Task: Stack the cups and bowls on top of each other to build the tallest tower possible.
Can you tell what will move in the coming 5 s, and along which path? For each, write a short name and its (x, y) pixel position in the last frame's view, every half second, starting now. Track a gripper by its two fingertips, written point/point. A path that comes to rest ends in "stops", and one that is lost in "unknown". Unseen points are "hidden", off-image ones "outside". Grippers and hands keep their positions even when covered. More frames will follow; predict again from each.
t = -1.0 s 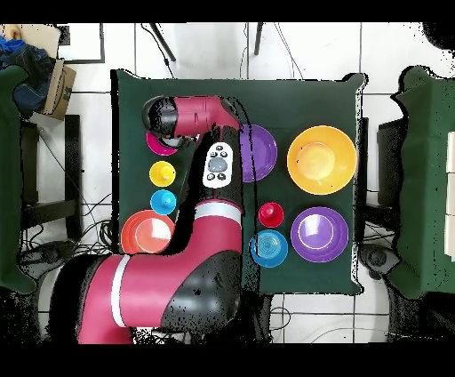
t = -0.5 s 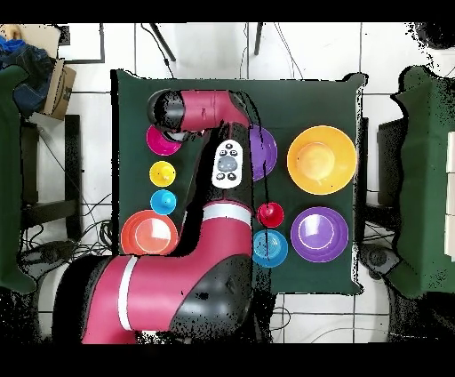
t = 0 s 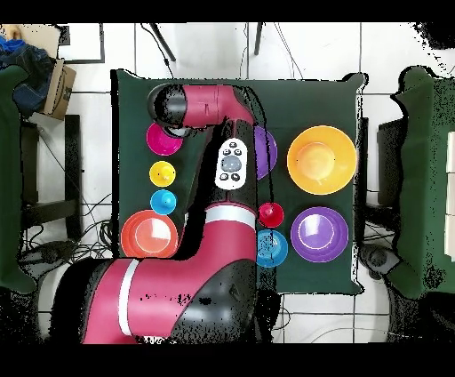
gripper: (195, 114)/(207, 120) (195, 112)/(208, 118) (194, 111)/(207, 116) (184, 108)/(197, 113) (165, 111)/(178, 115) (150, 114)/(163, 118) (157, 106)/(170, 110) (170, 103)/(184, 108) (204, 111)/(217, 116) (228, 119)/(240, 125) (227, 121)/(239, 126)

